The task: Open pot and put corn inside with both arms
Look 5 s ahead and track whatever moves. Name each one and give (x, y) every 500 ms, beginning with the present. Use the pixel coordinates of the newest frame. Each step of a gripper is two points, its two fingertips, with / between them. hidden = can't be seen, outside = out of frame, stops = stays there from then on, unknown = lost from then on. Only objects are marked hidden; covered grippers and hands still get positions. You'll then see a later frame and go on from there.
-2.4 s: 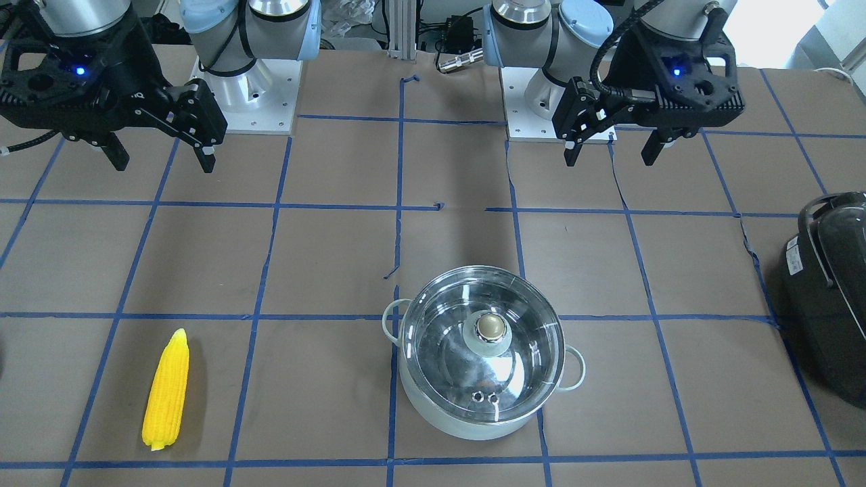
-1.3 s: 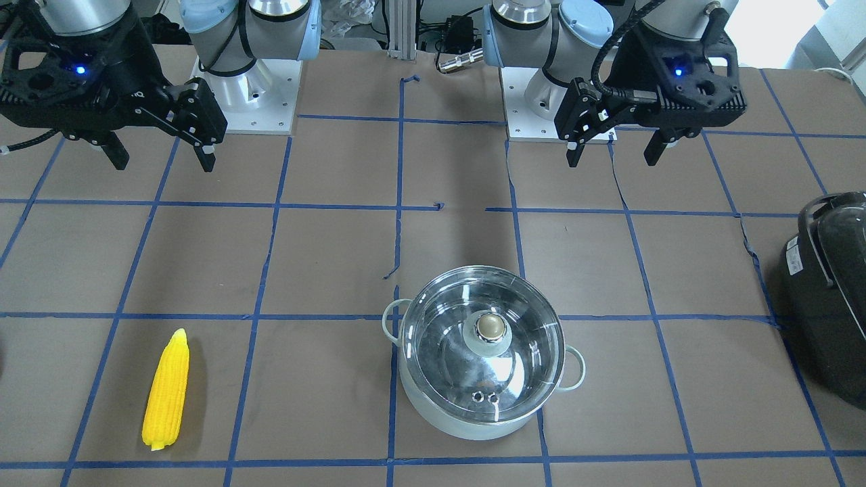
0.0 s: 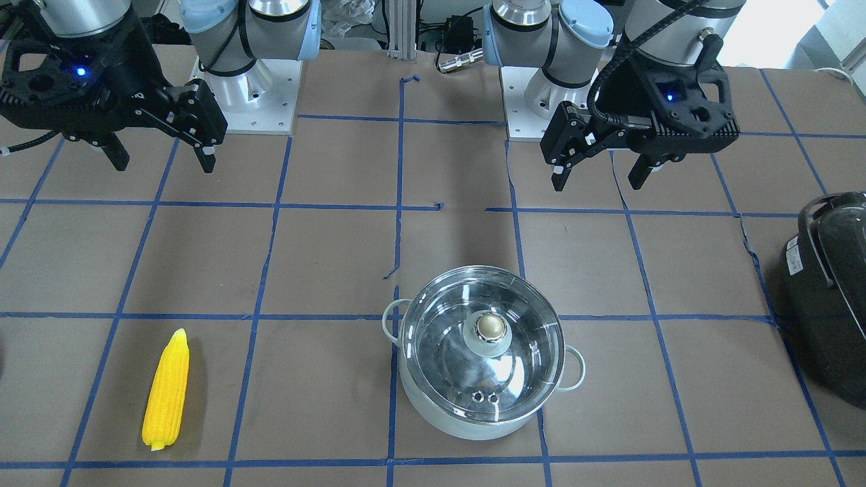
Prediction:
glass pot lid: (482, 341) (482, 341) (482, 341) (482, 341) (482, 341) (482, 341) (484, 341) (506, 341) (574, 341) (642, 342) (690, 343)
robot's left gripper: (629, 185)/(559, 187) (607, 223)/(536, 222) (546, 314)/(481, 315) (514, 333)/(452, 335) (522, 332)/(460, 332) (519, 333)/(462, 334) (504, 336)/(472, 337) (510, 330)/(477, 330) (585, 315)/(552, 319) (696, 329)/(666, 331) (714, 338)/(687, 339)
robot's right gripper: (208, 168)/(128, 166) (208, 168)/(128, 166) (208, 168)/(128, 166) (208, 168)/(128, 166) (208, 168)/(128, 166) (208, 168)/(128, 166) (208, 168)/(128, 166) (206, 167)/(125, 165) (205, 167)/(124, 165) (207, 169)/(128, 167) (191, 216)/(114, 213)

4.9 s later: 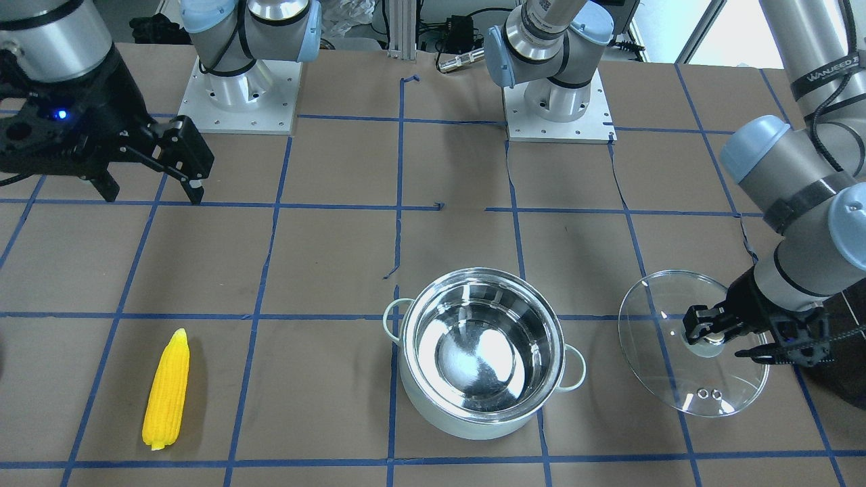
glass pot lid: (694, 342) (678, 344) (662, 346) stops
yellow corn cob: (166, 390) (166, 390) (166, 390) (166, 391) (166, 392) (203, 389) (284, 376) (439, 327) (482, 332) (501, 340) (500, 344)
robot's left gripper: (716, 338)/(688, 339) (695, 340)/(670, 342) (686, 341)/(661, 343) (711, 329)/(660, 332) (686, 258)/(626, 261) (631, 181)/(562, 180) (624, 168)/(556, 167) stops
robot's right gripper: (197, 198)/(118, 195) (167, 288)/(96, 284) (168, 355)/(109, 353) (195, 372)/(143, 370) (192, 379)/(159, 377) (189, 382)/(169, 382) (304, 354)/(282, 354) (445, 306)/(425, 305) (490, 308)/(471, 308) (448, 275)/(390, 276) (341, 222)/(270, 221)

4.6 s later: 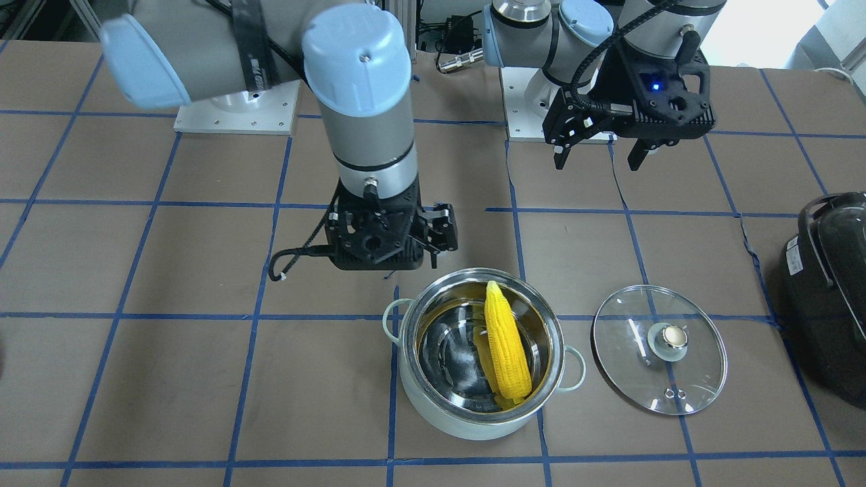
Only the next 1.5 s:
robot's right gripper: (432, 263)/(367, 264) (311, 208)/(238, 207) (221, 174)/(141, 175) (201, 167)/(120, 168)

